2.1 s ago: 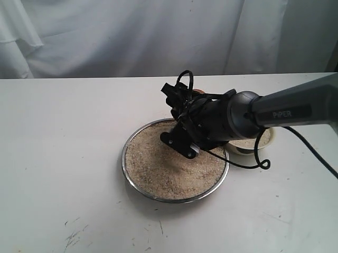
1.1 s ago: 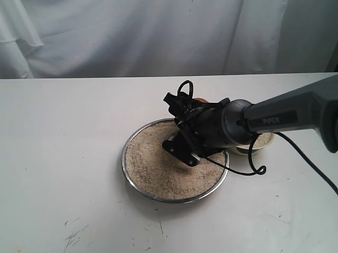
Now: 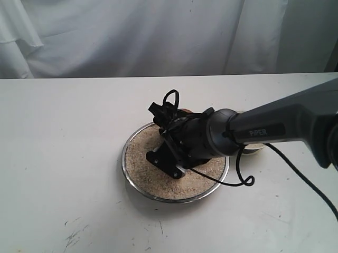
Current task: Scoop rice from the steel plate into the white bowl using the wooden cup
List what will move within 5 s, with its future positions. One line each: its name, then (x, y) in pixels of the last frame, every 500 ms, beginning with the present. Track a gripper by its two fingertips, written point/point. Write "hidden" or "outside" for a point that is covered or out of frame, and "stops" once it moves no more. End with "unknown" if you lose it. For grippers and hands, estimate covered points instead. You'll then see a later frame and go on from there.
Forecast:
wooden cup: (183, 121) hidden hidden hidden hidden hidden hidden hidden (172, 111) (188, 93) (250, 91)
robot's right gripper: (194, 132)/(168, 115) (192, 140)/(165, 122) (190, 145)/(165, 126) (186, 153)/(166, 129) (182, 157)/(165, 130) (177, 159)/(165, 130) (179, 155)/(171, 125) (178, 157)/(178, 126) (175, 125)/(181, 92) (179, 106)/(192, 72) (257, 111)/(272, 78)

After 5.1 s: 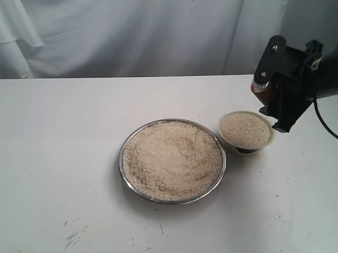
wooden cup: (265, 92) hidden hidden hidden hidden (245, 82) hidden hidden hidden hidden hidden
robot's right gripper: (265, 111)/(279, 78) (279, 110)/(285, 74) (277, 104)/(277, 68) (268, 99)/(268, 63) (262, 99)/(265, 63) (253, 93)/(260, 57) (250, 107)/(250, 73) (269, 109)/(265, 76) (274, 104)/(270, 71) (280, 107)/(271, 75) (279, 105)/(265, 75)

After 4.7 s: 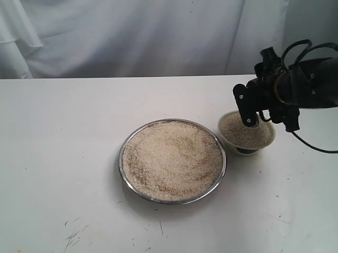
wooden cup: hidden hidden hidden (260, 96) (257, 96) (256, 95) hidden hidden hidden (224, 39) (203, 57)
robot's right gripper: (275, 106)/(264, 75) (283, 103)/(266, 75) (288, 99)/(267, 74) (283, 103)/(259, 81) (281, 102)/(256, 80) (276, 100)/(250, 79) (280, 98)/(254, 77) (272, 86)/(264, 51) (247, 70)/(268, 33) (214, 59)/(243, 29) (215, 87)/(223, 48)

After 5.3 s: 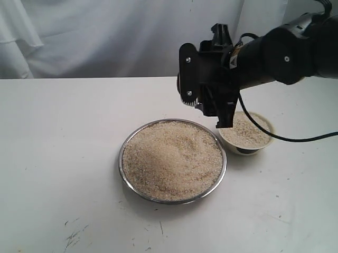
wooden cup: (189, 84) hidden (178, 91) (186, 103) hidden hidden (212, 155) (210, 162) (208, 162) (208, 162) hidden
robot's right gripper: (201, 104)/(199, 66) (197, 120)/(192, 84) (192, 118)/(173, 88) (211, 120)/(186, 97) (230, 130)/(205, 107) (232, 142)/(206, 119) (231, 150)/(205, 128) (230, 154)/(204, 132) (229, 154)/(202, 132) (229, 153)/(202, 132) (227, 152)/(200, 131)

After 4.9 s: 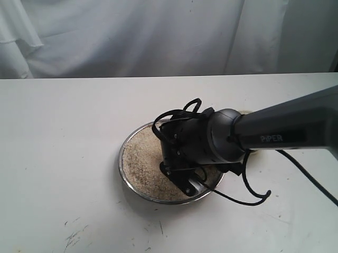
wooden cup: hidden hidden hidden hidden hidden hidden hidden hidden (168, 166) (162, 162) (155, 159)
steel plate of rice: (173, 161) (173, 161) (173, 161) (173, 161) (173, 161) (172, 161) (171, 161) (171, 161) (171, 161) (166, 160) (163, 159)
robot's right gripper: (228, 152)/(201, 130) (219, 157)/(193, 135) (216, 160)/(190, 138) (208, 165)/(184, 140) (202, 167)/(180, 142) (196, 170)/(176, 143) (187, 172)/(171, 143) (186, 172)/(171, 142) (183, 168)/(171, 138) (172, 168)/(165, 136) (163, 170)/(160, 137)

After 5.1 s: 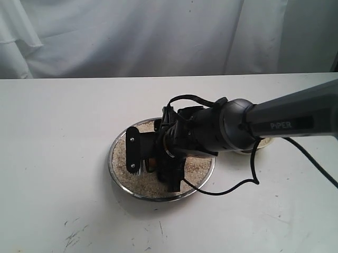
wooden cup: (154, 159) (151, 149) (145, 133) (140, 107) (137, 97) (140, 94) (177, 83) (232, 82) (247, 90) (252, 99) (257, 108)
robot's right gripper: (163, 169)/(161, 136) (159, 162)/(161, 129) (148, 151)/(157, 118) (141, 129)/(161, 99) (130, 114)/(156, 88) (132, 112)/(161, 85) (163, 100)/(190, 76) (220, 94)/(247, 69) (266, 108)/(284, 75) (280, 111)/(292, 78) (273, 120)/(275, 86)

